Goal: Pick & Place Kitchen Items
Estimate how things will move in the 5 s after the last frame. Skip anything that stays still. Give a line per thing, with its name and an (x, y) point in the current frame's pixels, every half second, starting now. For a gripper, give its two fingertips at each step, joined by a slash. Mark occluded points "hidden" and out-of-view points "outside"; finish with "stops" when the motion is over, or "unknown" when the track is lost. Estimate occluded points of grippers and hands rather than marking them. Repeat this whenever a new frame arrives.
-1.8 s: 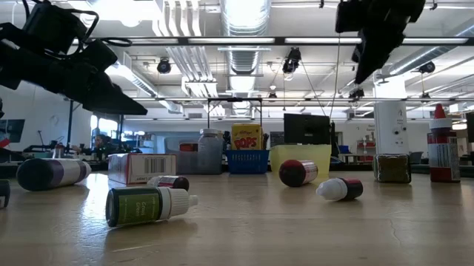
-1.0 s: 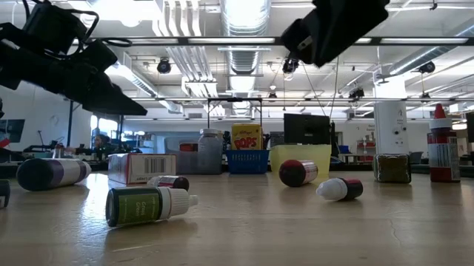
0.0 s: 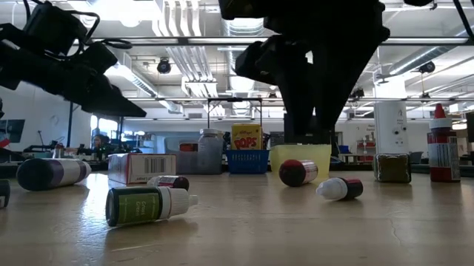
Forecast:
small dropper bottle with red label: (340, 189) (340, 189) (340, 189) (340, 189) (345, 190) (297, 154) (246, 118) (237, 116) (228, 114) (220, 117) (218, 145)
robot's right gripper: (325, 132)/(305, 136) (314, 160)/(293, 157) (330, 177)/(304, 172) (342, 193)/(319, 188) (347, 203)/(327, 198) (336, 200)/(324, 197) (218, 87)/(213, 90) outside (226, 41)/(222, 45) (209, 104)/(206, 107) (209, 133)/(207, 135)

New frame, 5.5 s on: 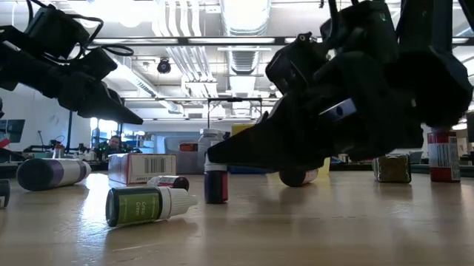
robot's right gripper: (206, 166)/(205, 167) (203, 167)/(202, 168) (206, 168)/(203, 170) (203, 144)/(199, 150) (186, 95)/(182, 102) (194, 94)/(185, 97) (183, 67)/(171, 73) (166, 142)/(156, 138) (179, 158)/(165, 150) (178, 162)/(166, 154) (177, 222)/(163, 204)

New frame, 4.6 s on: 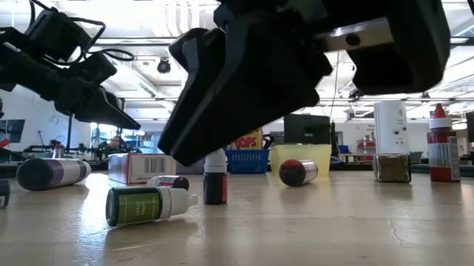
small dropper bottle with green label: (150, 205) (142, 205) (135, 205) (128, 207) (117, 206) (107, 206) stops
robot's right gripper: (176, 160)/(165, 153) (160, 214)/(148, 197) (167, 210)/(155, 196) (166, 210)/(159, 201) (158, 203)/(156, 200) (154, 199)/(151, 195) (88, 163)/(99, 161) (76, 147)/(96, 147) (86, 121)/(116, 125) (12, 194)/(66, 186) (105, 188)/(132, 179)

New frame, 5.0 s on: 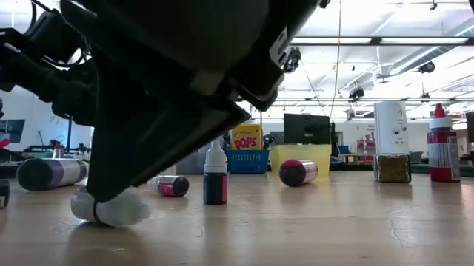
small dropper bottle with green label: (110, 207) (113, 206) (125, 166) (192, 98) (309, 76) (343, 130) (349, 140) (344, 148) (352, 155) (357, 162) (356, 165)
robot's right gripper: (105, 188)/(132, 179) (125, 234)/(159, 213) (141, 229)/(154, 219) (227, 67)/(227, 68) (319, 78)/(315, 77) (364, 129)/(358, 127) (361, 136)/(356, 135) (344, 144)/(340, 143) (358, 150)/(354, 149) (359, 159)/(355, 158) (360, 161)/(351, 161)

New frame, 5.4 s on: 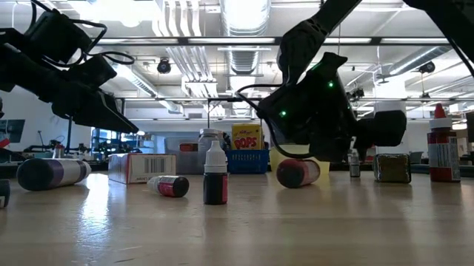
robot's right gripper: (363, 160)/(348, 159) (354, 147)/(340, 145) (318, 74)/(313, 70) outside outside outside (398, 27)/(398, 27) (407, 68)/(407, 68) (407, 86)/(407, 86) (398, 70)/(398, 70) (403, 57)/(403, 57)

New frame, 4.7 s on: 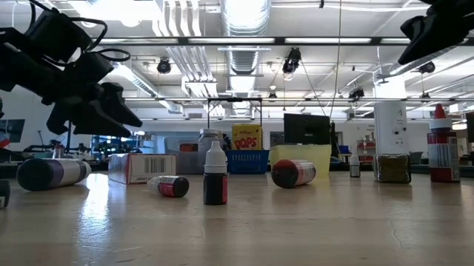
robot's left gripper: (140, 121)/(130, 129) (140, 121)/(130, 129) (153, 90)/(145, 87) (158, 86)/(147, 87) (169, 87)/(138, 87) (155, 124)/(117, 120) (151, 146)/(111, 143) (152, 154)/(111, 154) (157, 154)/(114, 155) (157, 148)/(114, 150) (160, 147)/(116, 151)

